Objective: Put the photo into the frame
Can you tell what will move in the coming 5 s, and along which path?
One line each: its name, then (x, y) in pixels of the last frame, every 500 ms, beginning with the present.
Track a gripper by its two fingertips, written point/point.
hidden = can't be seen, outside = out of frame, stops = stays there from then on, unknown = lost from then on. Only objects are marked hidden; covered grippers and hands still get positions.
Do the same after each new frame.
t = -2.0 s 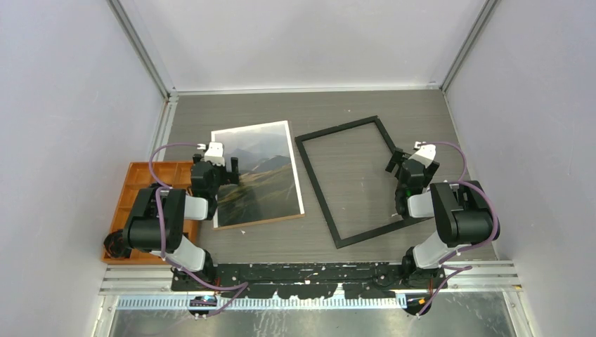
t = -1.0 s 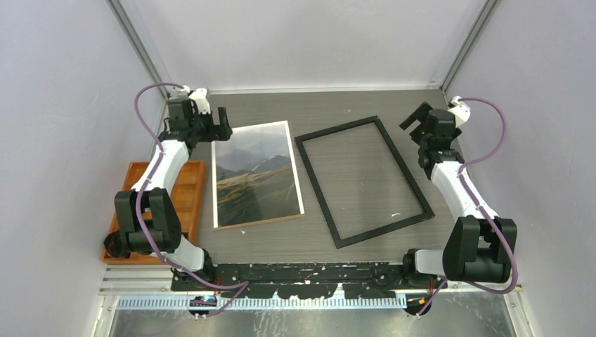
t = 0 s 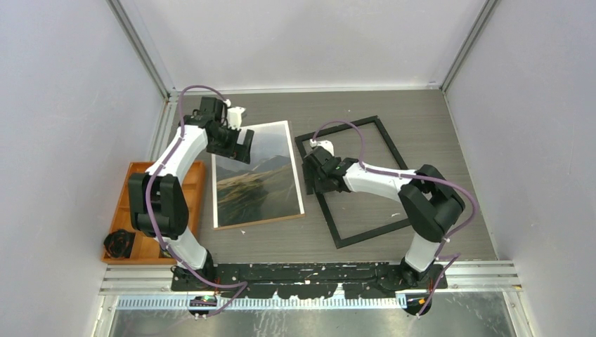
black and wood picture frame: (360, 179) (356, 179) (343, 174) (320, 164) (298, 154) (294, 149) (300, 147) (303, 147) (309, 147) (316, 148) (324, 151)
robot's left gripper: (226, 155)/(249, 161) (230, 157)/(253, 166) (240, 160)/(263, 168) (247, 150)/(269, 155) (236, 142)/(258, 143) (240, 131)/(263, 130) (264, 108)/(290, 110) (267, 110)/(293, 114) (276, 109)/(301, 116) (272, 121)/(296, 131) (254, 160)/(273, 175)
robot's right gripper: (311, 189)/(333, 184) (314, 189)/(318, 188) (301, 163)/(306, 163) (283, 139)/(288, 141) (280, 124)/(282, 127) (283, 117)/(284, 121) (296, 113)/(301, 126) (303, 117)/(313, 128) (305, 114)/(317, 125) (317, 123)/(326, 129) (336, 127)/(342, 129)

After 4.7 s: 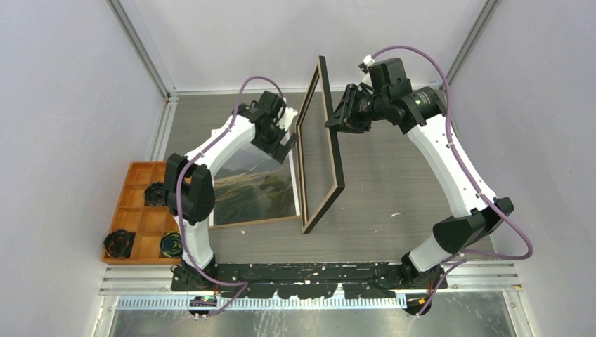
black and wood picture frame: (320, 148) (327, 154) (333, 160) (345, 173) (351, 181) (355, 181) (362, 181) stops
robot's left gripper: (261, 147)/(282, 161) (258, 156)/(277, 172) (271, 153)/(288, 171) (275, 153)/(292, 171) (279, 154)/(295, 173) (283, 155)/(299, 174) (294, 151)/(309, 170) (241, 123)/(262, 137) (169, 143)/(193, 153) (184, 142)/(206, 151) (197, 140)/(218, 150)
robot's right gripper: (327, 126)/(334, 129) (347, 131)/(354, 133) (365, 143)/(371, 144) (383, 165)/(383, 165) (378, 176)/(388, 177) (382, 179)/(396, 184) (394, 184)/(404, 191) (329, 141)/(346, 147) (287, 163)/(305, 165) (288, 161)/(307, 165) (286, 155)/(303, 161)

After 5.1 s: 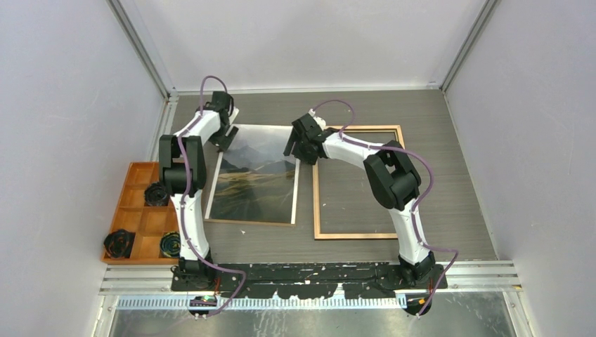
clear plastic sheet: (255, 173) (254, 174) (254, 176) (254, 168) (275, 161) (310, 154) (349, 175) (349, 180) stops
robot's left gripper: (199, 139)/(219, 150) (199, 139)/(218, 150) (200, 138)/(218, 150) (200, 138)/(219, 150) (198, 140)/(218, 152) (214, 128)/(234, 143) (279, 156)/(295, 174) (283, 163)/(298, 180) (274, 149)/(289, 167) (298, 150)/(316, 162) (308, 164)/(315, 167)
robot's right gripper: (286, 155)/(302, 161) (286, 160)/(300, 164) (284, 158)/(299, 161) (275, 137)/(286, 143) (276, 142)/(277, 143) (335, 128)/(335, 128) (387, 159)/(387, 159) (387, 163)/(387, 163) stops

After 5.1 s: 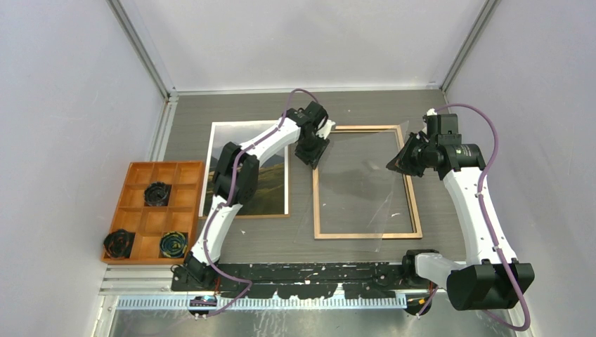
black and wood picture frame: (363, 181) (363, 181) (363, 181) (360, 181) (353, 180) (349, 179) stops
clear plastic sheet: (350, 182) (349, 183) (348, 183) (347, 184) (344, 183) (341, 174) (339, 166) (339, 173) (337, 180) stops
robot's left gripper: (308, 164)/(315, 167) (307, 163)/(315, 167) (311, 166)/(318, 168) (311, 166)/(317, 169) (304, 158)/(308, 162) (293, 143)/(306, 154) (262, 135)/(277, 142) (271, 159)/(284, 166) stops
robot's right gripper: (389, 167)/(389, 167) (384, 165)/(384, 165) (385, 167)/(385, 167) (385, 167)/(385, 167) (379, 170)/(379, 170) (372, 158)/(372, 158) (366, 140)/(366, 140) (369, 149)/(370, 149) (364, 163)/(378, 177) (364, 180)/(381, 197) (352, 189)/(363, 207)

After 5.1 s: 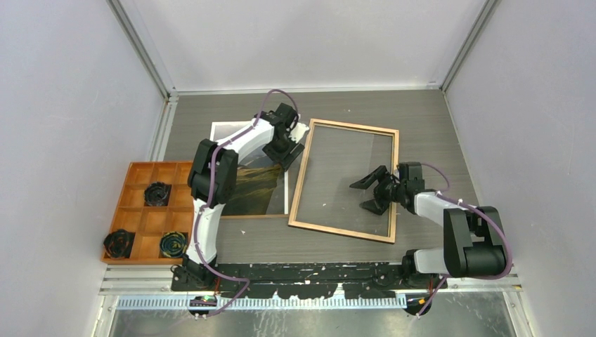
clear plastic sheet: (337, 181) (337, 181) (337, 181) (338, 177) (342, 181) (344, 180) (345, 177) (343, 170) (340, 167) stops
robot's left gripper: (275, 160)/(287, 170) (276, 160)/(287, 170) (277, 160)/(288, 170) (276, 152)/(290, 164) (271, 145)/(285, 157) (273, 147)/(286, 159) (276, 154)/(289, 165) stops
robot's right gripper: (351, 187)/(360, 204) (353, 181)/(358, 193) (353, 180)/(355, 185) (359, 175)/(359, 175) (375, 188)/(375, 188) (380, 184)/(380, 184) (378, 181)/(378, 181) (373, 172)/(373, 172) (368, 167)/(368, 167) stops

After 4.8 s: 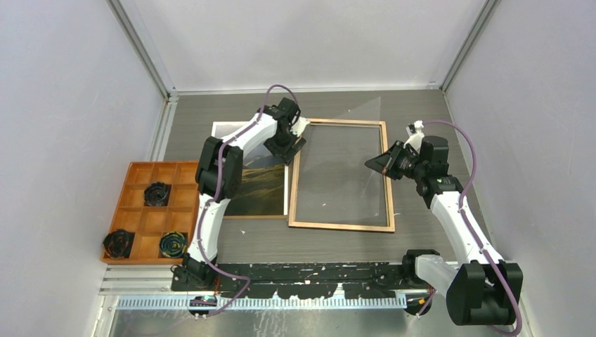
mountain landscape photo: (248, 168) (248, 168) (249, 168) (251, 168) (251, 168) (251, 168) (251, 168) (251, 168) (251, 168) (250, 157) (249, 146)
clear plastic sheet: (337, 164) (336, 165) (336, 166) (337, 169) (337, 169) (337, 164) (337, 158) (340, 154) (343, 152) stops
robot's left gripper: (276, 155)/(289, 164) (279, 149)/(292, 157) (289, 150)/(302, 156) (294, 153)/(301, 157) (295, 153)/(301, 157) (294, 150)/(299, 155) (271, 128)/(284, 136) (259, 191)/(266, 208) (246, 206)/(252, 228) (242, 183)/(249, 204) (238, 162)/(249, 181)
robot's right gripper: (366, 164)/(366, 164) (364, 161)/(364, 161) (364, 166)/(364, 166) (366, 170)/(366, 170) (365, 172)/(365, 172) (364, 173)/(364, 173) (364, 152)/(364, 152) (367, 140)/(367, 140) (371, 139)/(371, 139) (373, 139)/(373, 139) (373, 144)/(373, 144)

